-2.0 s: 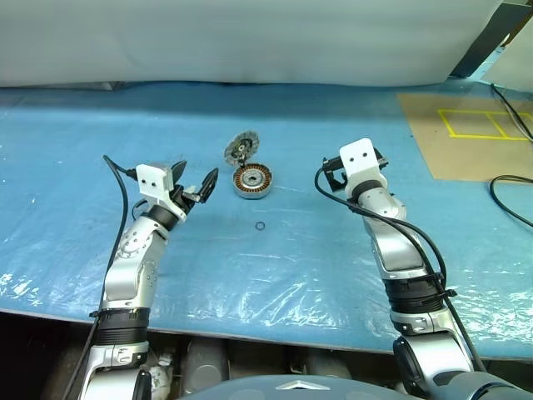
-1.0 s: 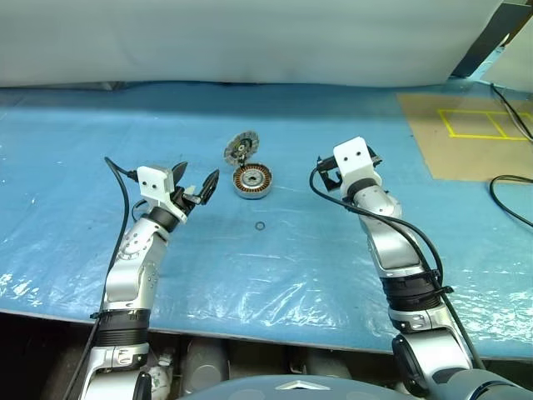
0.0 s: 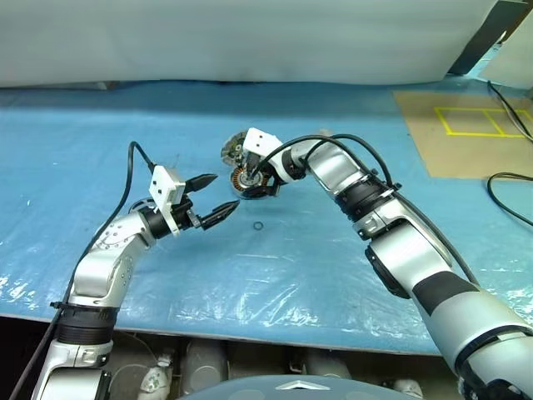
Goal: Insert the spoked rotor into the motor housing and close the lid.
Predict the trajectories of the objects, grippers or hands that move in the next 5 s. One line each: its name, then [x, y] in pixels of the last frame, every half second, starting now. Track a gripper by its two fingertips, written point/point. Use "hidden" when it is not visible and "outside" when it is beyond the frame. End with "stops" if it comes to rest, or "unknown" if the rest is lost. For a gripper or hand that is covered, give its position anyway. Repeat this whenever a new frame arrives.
left gripper: [218, 175]/[240, 201] [218, 177]/[241, 202] [222, 179]/[245, 202] [214, 178]/[237, 200] [206, 188]/[227, 212] [207, 193]/[228, 217] stops
right gripper: [242, 193]/[246, 166] [242, 204]/[242, 176] [242, 198]/[243, 173] [228, 198]/[231, 171] [234, 193]/[234, 168] [241, 202]/[238, 175] [242, 198]/[239, 174] [238, 188]/[238, 175] [238, 188]/[238, 175] [238, 188]/[239, 176] [235, 193]/[237, 180]

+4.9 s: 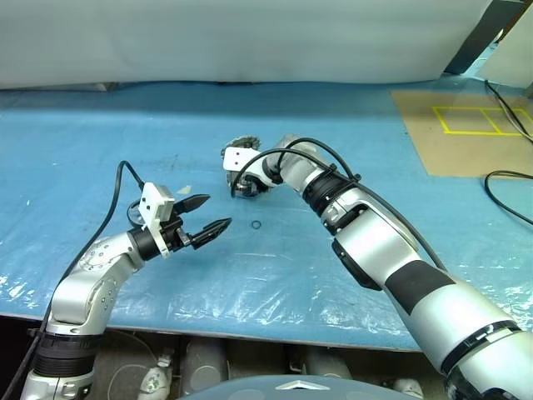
motor housing with copper coils: [246, 179] [234, 198] [223, 217] [222, 222] [223, 227] [225, 227] [226, 226] [224, 226] [221, 225] stops
round gray motor lid: [241, 148] [231, 164] [222, 180] [214, 188] [210, 194] [211, 194] [212, 194] [212, 193] stops
left gripper: [211, 195]/[232, 218] [204, 199]/[225, 223] [197, 202]/[217, 227] [199, 199]/[222, 224] [201, 194]/[220, 218] [204, 203]/[221, 229] [201, 221]/[217, 249] [197, 231]/[212, 261] [197, 230]/[212, 262] [197, 229]/[212, 262] [200, 223]/[215, 256]
right gripper: [237, 189]/[239, 177] [227, 208]/[228, 194] [217, 227]/[217, 212] [210, 243]/[210, 216] [210, 239]/[206, 207] [249, 241]/[248, 213] [258, 238]/[260, 213] [251, 237]/[253, 212] [255, 235]/[259, 210] [260, 233]/[265, 208] [252, 232]/[259, 209]

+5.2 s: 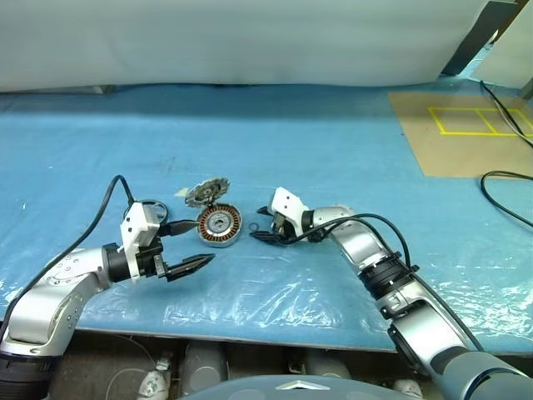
small black ring: [254, 227] [254, 227] [242, 223] [226, 222] [217, 222] stops
right gripper: [249, 234]/[257, 212] [251, 230]/[253, 219] [239, 227]/[240, 219] [223, 225]/[223, 218] [214, 225]/[214, 218] [214, 226]/[214, 218] [214, 225]/[214, 218] [214, 225]/[214, 215] [214, 224]/[212, 209] [213, 219]/[212, 213] [210, 220]/[210, 216]

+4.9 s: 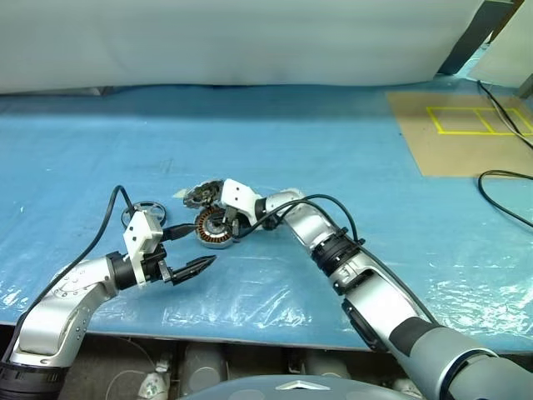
round gray motor lid: [205, 194] [205, 194] [205, 194] [207, 193] [212, 193] [212, 193] [216, 191] stops
left gripper: [198, 225]/[217, 256] [198, 223]/[217, 254] [198, 223]/[217, 253] [141, 163]/[164, 190] [155, 186]/[157, 217] [151, 197]/[147, 228] [157, 198]/[152, 230] [159, 200]/[154, 225] [160, 203]/[157, 221] [159, 198]/[157, 220] [153, 200]/[148, 222]
right gripper: [212, 221]/[212, 217] [202, 215]/[203, 211] [209, 223]/[209, 218] [223, 210]/[224, 207] [280, 212]/[281, 210] [286, 212]/[286, 209] [284, 212]/[285, 210] [283, 215]/[284, 212] [283, 217]/[283, 214] stops

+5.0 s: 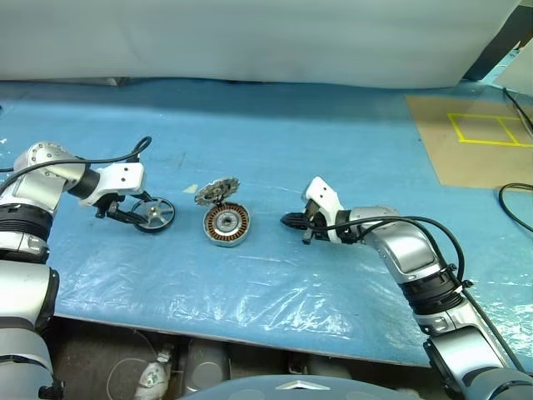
spoked rotor: [153, 215] [148, 217] [153, 218] [171, 209] [191, 201] [191, 206] [187, 204] [189, 206] [191, 206] [192, 213] [192, 224]
left gripper: [153, 200]/[148, 222] [149, 203]/[145, 225] [154, 206]/[150, 227] [173, 198]/[167, 218] [191, 198]/[187, 217] [192, 186]/[186, 213] [192, 192]/[185, 217] [193, 194]/[188, 216] [194, 197]/[190, 213] [193, 203]/[190, 218] [192, 213]/[189, 230]
right gripper: [280, 220]/[281, 217] [280, 220]/[281, 217] [281, 220]/[281, 218] [282, 220]/[283, 217] [291, 215]/[292, 212] stops

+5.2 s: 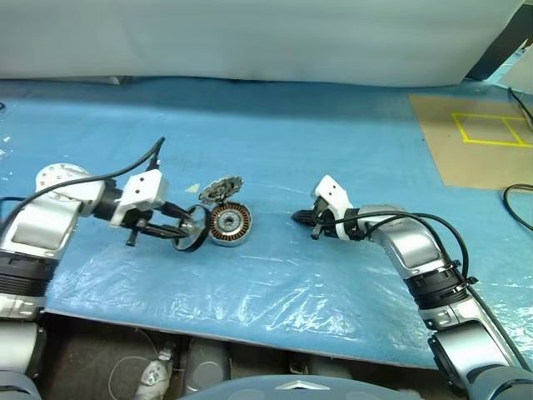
motor housing with copper coils: [229, 223] [227, 224] [223, 225] [218, 225] [217, 223] [218, 221] [217, 221] [214, 219] [213, 217] [214, 214] [216, 211]
spoked rotor: [192, 228] [219, 220] [218, 218] [215, 220] [216, 219] [218, 217] [217, 217] [214, 215] [213, 214] [213, 211] [215, 208]
left gripper: [192, 217]/[189, 234] [217, 209]/[213, 226] [217, 208]/[213, 224] [214, 211]/[211, 228] [205, 174]/[209, 195] [180, 139]/[192, 162] [125, 227]/[136, 242] [167, 216]/[179, 228] [193, 208]/[206, 221] stops
right gripper: [291, 217]/[292, 215] [293, 218]/[293, 216] [294, 220]/[294, 218] [293, 222]/[294, 220] [286, 220]/[286, 217] [273, 218]/[273, 215] [256, 231]/[257, 228] [241, 228]/[242, 225] [229, 222]/[230, 220] [219, 215]/[220, 212] [211, 211]/[212, 208]

